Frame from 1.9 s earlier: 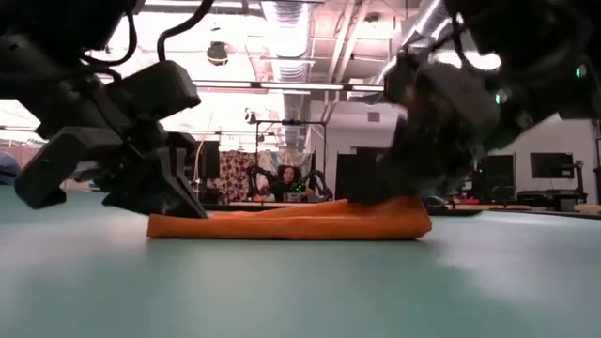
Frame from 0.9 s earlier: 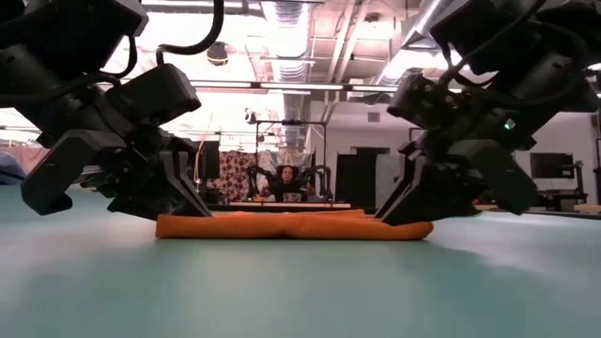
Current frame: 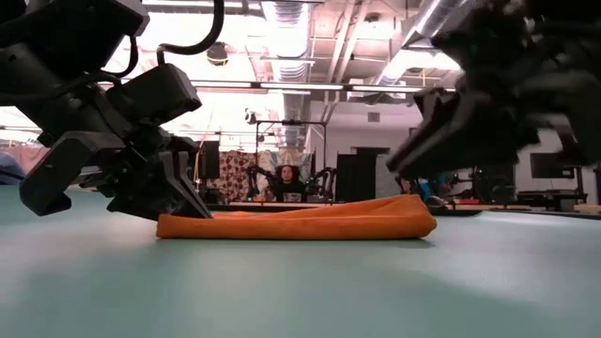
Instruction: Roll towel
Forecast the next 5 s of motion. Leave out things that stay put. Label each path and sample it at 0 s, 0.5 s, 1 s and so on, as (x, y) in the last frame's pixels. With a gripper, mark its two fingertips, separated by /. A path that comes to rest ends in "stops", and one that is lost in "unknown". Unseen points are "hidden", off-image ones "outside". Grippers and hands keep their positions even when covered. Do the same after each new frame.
orange towel: (299, 223) (292, 225) (297, 226) (299, 224) (294, 226) (294, 225) (304, 225) (306, 212) (319, 209) (324, 209) (326, 209)
left gripper: (208, 223)/(214, 220) (207, 223)/(213, 219) (207, 223)/(213, 219) (206, 223)/(213, 220) (203, 223)/(210, 219) (202, 223)/(209, 219) (205, 223)/(213, 218) (192, 229)/(206, 216) (153, 224)/(161, 217) (181, 211)/(188, 206) (228, 197)/(235, 191)
right gripper: (397, 177)/(387, 166) (387, 232)/(376, 219) (403, 223)/(385, 211) (403, 192)/(384, 182) (387, 225)/(381, 212) (377, 235)/(384, 223) (395, 232)/(401, 220) (388, 196)/(399, 190) (399, 209)/(406, 204) (403, 216)/(409, 210) (405, 217)/(410, 211)

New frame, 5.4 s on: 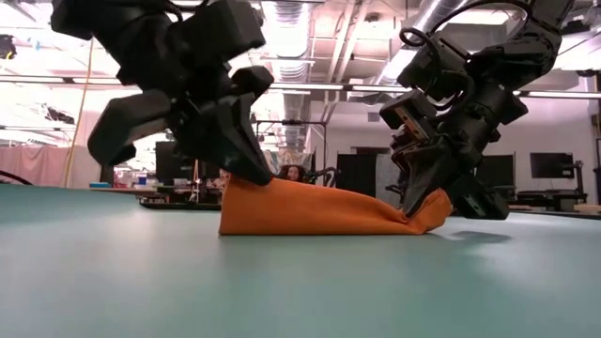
orange towel: (328, 209) (328, 211) (328, 210) (328, 210) (324, 214) (316, 222) (313, 222) stops
left gripper: (265, 185)/(272, 179) (245, 213)/(250, 208) (234, 226)/(238, 221) (234, 226)/(238, 222) (234, 226)/(238, 222) (237, 218)/(241, 213) (246, 187)/(251, 182) (235, 212)/(240, 208) (231, 225)/(237, 220) stops
right gripper: (406, 218)/(411, 211) (393, 203)/(414, 198) (375, 181)/(408, 185) (381, 173)/(394, 177) (395, 189)/(393, 182) (388, 213)/(393, 209) (387, 214)/(394, 212) (386, 214)/(393, 212) (384, 156)/(384, 152) (385, 143)/(381, 135) (388, 187)/(385, 173)

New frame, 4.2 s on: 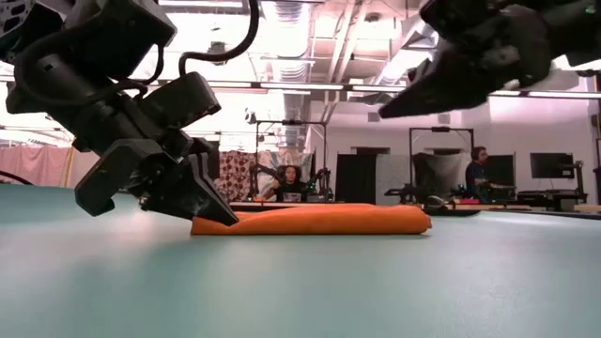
orange towel: (313, 220) (311, 220) (309, 221) (309, 221) (317, 219) (335, 214) (335, 208) (342, 208) (345, 209) (350, 209) (355, 211)
left gripper: (232, 225)/(239, 221) (230, 224)/(237, 220) (229, 222)/(236, 219) (228, 222)/(235, 219) (235, 186)/(241, 182) (243, 188)/(248, 184) (242, 183)/(248, 179) (247, 151)/(253, 146) (259, 172)/(266, 166) (265, 209)/(271, 203) (268, 223)/(275, 218)
right gripper: (383, 117)/(378, 113) (386, 161)/(383, 151) (389, 204)/(387, 188) (389, 229)/(394, 212) (400, 227)/(406, 209) (429, 219)/(427, 205) (418, 205)/(423, 197) (419, 203)/(425, 196) (418, 201)/(427, 195) (415, 196)/(435, 195) (429, 200)/(442, 195)

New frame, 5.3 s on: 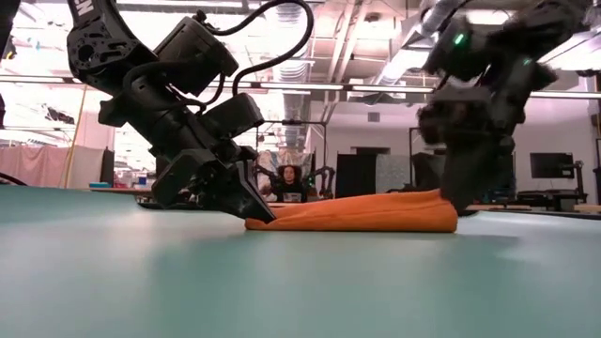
left gripper: (269, 223)/(276, 219) (269, 223)/(276, 219) (291, 172)/(297, 167) (299, 167)/(304, 162) (286, 207)/(291, 203) (276, 209)/(281, 206) (274, 209)/(280, 206) (273, 209)/(279, 206) (278, 189)/(284, 185) (283, 169)/(289, 164) (285, 208)/(290, 204)
right gripper: (456, 210)/(444, 197) (422, 186)/(415, 177) (426, 203)/(420, 196) (429, 214)/(424, 207) (431, 214)/(426, 208) (429, 207)/(423, 202) (414, 189)/(408, 184) (399, 172)/(393, 166) (398, 194)/(398, 189) (397, 216)/(402, 211) (397, 220)/(403, 216)

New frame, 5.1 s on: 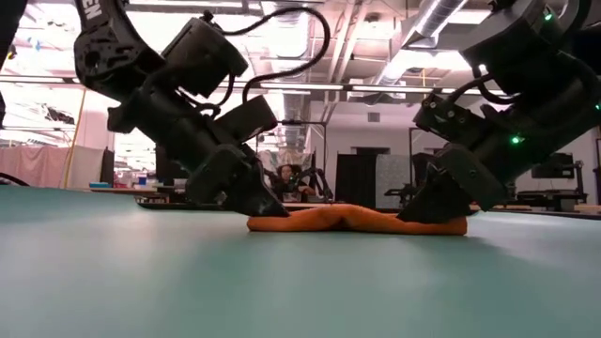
orange towel: (356, 221) (362, 221) (360, 221) (359, 221) (359, 220) (359, 220) (362, 210) (363, 203) (361, 202) (359, 202) (344, 204)
left gripper: (285, 219)/(290, 215) (285, 219)/(290, 216) (283, 219)/(288, 216) (279, 219)/(284, 216) (273, 219)/(279, 215) (287, 183)/(291, 179) (281, 200)/(288, 193) (275, 219)/(284, 210) (276, 221)/(285, 210) stops
right gripper: (397, 220)/(403, 216) (412, 133)/(407, 128) (420, 205)/(411, 189) (424, 232)/(419, 213) (426, 229)/(431, 214) (435, 228)/(441, 215) (437, 208)/(444, 199) (434, 194)/(443, 188) (428, 194)/(436, 188) (421, 194)/(430, 189) (407, 208)/(416, 202)

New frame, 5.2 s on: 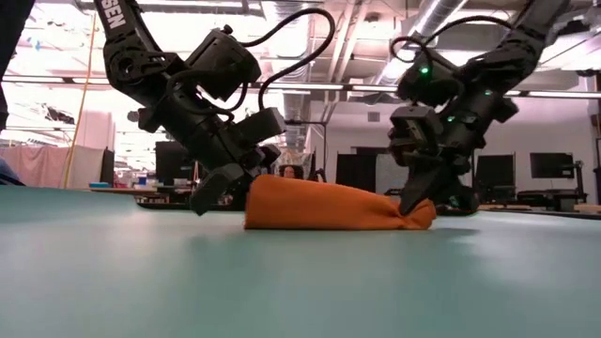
orange towel: (336, 206) (321, 206) (327, 204) (327, 205) (324, 204) (322, 205) (321, 206) (319, 206) (329, 205) (337, 204) (346, 206)
left gripper: (270, 220)/(289, 206) (259, 215)/(274, 203) (252, 211)/(267, 201) (250, 211)/(264, 201) (250, 211)/(264, 201) (250, 211)/(264, 201) (251, 197)/(263, 188) (254, 172)/(260, 167) (254, 184)/(275, 170) (257, 207)/(286, 191) (263, 212)/(285, 202)
right gripper: (401, 215)/(409, 208) (387, 208)/(396, 202) (391, 198)/(400, 192) (390, 201)/(399, 194) (385, 204)/(394, 197) (384, 213)/(392, 205) (384, 209)/(393, 201) (385, 201)/(394, 194) (393, 193)/(402, 187) (397, 188)/(407, 183) (407, 197)/(415, 190)

